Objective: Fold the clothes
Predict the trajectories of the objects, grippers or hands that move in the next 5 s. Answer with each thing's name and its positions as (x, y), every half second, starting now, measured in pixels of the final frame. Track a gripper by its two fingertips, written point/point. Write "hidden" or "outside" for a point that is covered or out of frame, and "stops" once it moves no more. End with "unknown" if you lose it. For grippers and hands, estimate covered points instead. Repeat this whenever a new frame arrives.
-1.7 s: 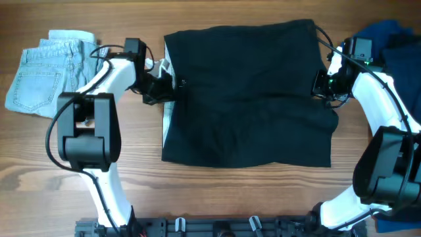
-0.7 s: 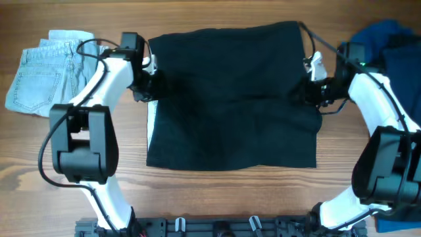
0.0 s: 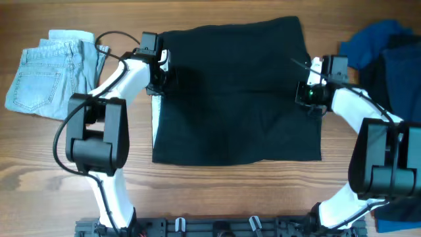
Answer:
robot's left gripper: (172, 88)/(176, 87) (142, 109)/(172, 96) (148, 132)/(174, 118) (147, 132)/(174, 118) (147, 132)/(174, 118) (163, 129)/(165, 128) (165, 152)/(173, 147) (160, 165)/(182, 150) (164, 162)/(175, 150) (164, 161)/(164, 161) (155, 152)/(155, 152)
robot's right gripper: (295, 93)/(302, 94) (311, 118)/(328, 128) (295, 150)/(310, 164) (300, 144)/(318, 159) (305, 141)/(317, 151) (307, 144)/(307, 145) (307, 144)/(308, 145) (306, 144)/(308, 145) (307, 144)/(307, 144) (308, 146)/(309, 147) (329, 128)/(330, 128)

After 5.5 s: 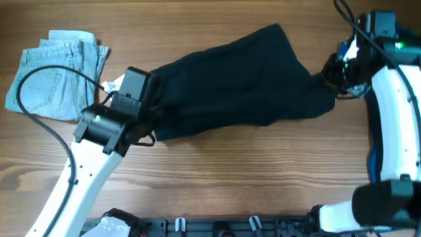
black shorts: (237, 86) (233, 85) (228, 83) (228, 83) (228, 83) (228, 83) (228, 84) (224, 85) stops
robot's left gripper: (149, 114)/(151, 113) (135, 93)/(135, 93) (142, 85)/(149, 80) (141, 78)/(156, 72) (147, 83)/(154, 70) (153, 79)/(154, 76) (145, 89)/(145, 89) (136, 99)/(136, 99) (120, 82)/(137, 65) (164, 81)/(164, 81) (167, 81)/(167, 81)
robot's right gripper: (325, 82)/(326, 83) (290, 42)/(291, 42) (269, 36)/(270, 36) (269, 41)/(269, 41) (269, 42)/(270, 42) (270, 42)/(270, 42) (270, 39)/(270, 40) (265, 36)/(268, 36) (245, 20)/(267, 24) (261, 43)/(261, 43) (248, 54)/(248, 54)

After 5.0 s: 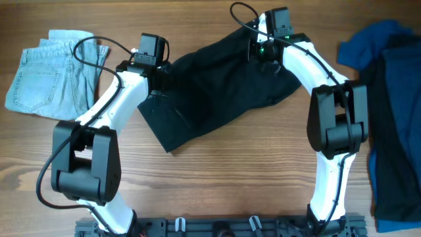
robot's left gripper: (167, 81)/(167, 81) (167, 81)/(167, 81) (166, 81)/(166, 81) (162, 79)/(163, 79) (162, 79)/(162, 79) (162, 79)/(162, 79) (162, 79)/(162, 79) (162, 79)/(162, 79) (162, 78)/(162, 78) (163, 78)/(163, 78) (153, 81)/(158, 79)
robot's right gripper: (248, 54)/(248, 54) (242, 43)/(242, 43) (235, 25)/(237, 25) (245, 26)/(251, 26) (225, 43)/(226, 43) (224, 56)/(224, 56) (214, 47)/(214, 47) (250, 72)/(250, 72) (280, 91)/(281, 91) (300, 72)/(301, 72) (305, 83)/(306, 83)

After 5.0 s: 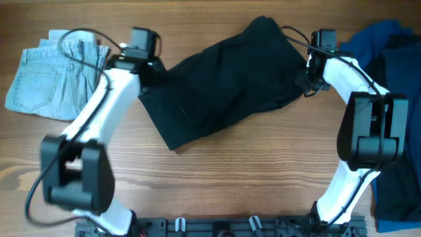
black shorts: (225, 84) (226, 84) (230, 80) (233, 75) (234, 73) (233, 73) (233, 74) (228, 72) stops
robot's left gripper: (153, 81)/(158, 79) (140, 118)/(157, 103) (153, 113)/(168, 101) (146, 78)/(172, 72) (148, 64)/(150, 63) (184, 122)/(184, 122) (179, 127)/(179, 127) (158, 113)/(159, 112) (151, 98)/(173, 90) (153, 81)/(177, 76) (155, 80)/(178, 75)
robot's right gripper: (305, 83)/(306, 83) (301, 82)/(319, 86) (294, 57)/(313, 59) (292, 61)/(312, 63) (294, 62)/(315, 64) (295, 64)/(314, 66) (294, 65)/(315, 67) (297, 66)/(318, 67) (293, 78)/(314, 82) (291, 88)/(304, 92) (295, 88)/(295, 88)

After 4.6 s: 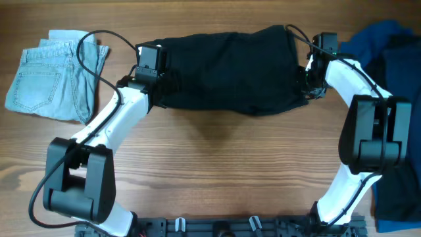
black shorts: (227, 71) (227, 71) (247, 75) (245, 73) (236, 73) (229, 74) (229, 74) (229, 75) (231, 76) (240, 76) (247, 73)
robot's left gripper: (154, 82)/(177, 77) (155, 80)/(178, 75) (154, 70)/(176, 63) (208, 78)/(208, 78) (228, 93)/(228, 93) (239, 88)/(239, 88) (245, 108)/(245, 108) (247, 80)/(247, 80) (247, 77)/(247, 77) (194, 69)/(194, 69) (183, 74)/(183, 74)
robot's right gripper: (292, 87)/(304, 92) (296, 88)/(296, 88) (322, 90)/(322, 90) (306, 68)/(307, 69) (278, 61)/(279, 61) (279, 62)/(280, 62) (279, 62)/(280, 62) (279, 62)/(280, 62) (290, 69)/(290, 69) (299, 86)/(299, 87) (313, 70)/(337, 78)

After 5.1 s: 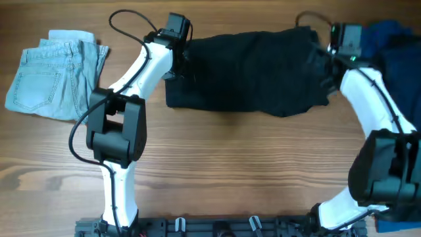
robot's left gripper: (183, 72)/(183, 72) (143, 78)/(164, 66) (158, 92)/(178, 81) (165, 108)/(182, 98) (175, 102)/(175, 102) (173, 90)/(174, 90) (170, 81)/(171, 81) (178, 85)/(179, 85) (180, 90)/(180, 90) (174, 87)/(174, 87) (167, 73)/(167, 73)
robot's right gripper: (312, 58)/(339, 65) (273, 72)/(274, 72) (249, 90)/(249, 90) (249, 90)/(249, 90) (248, 88)/(248, 88) (233, 99)/(233, 99) (226, 67)/(226, 67) (218, 71)/(218, 71) (213, 44)/(214, 44) (216, 54)/(216, 54) (218, 68)/(218, 68)

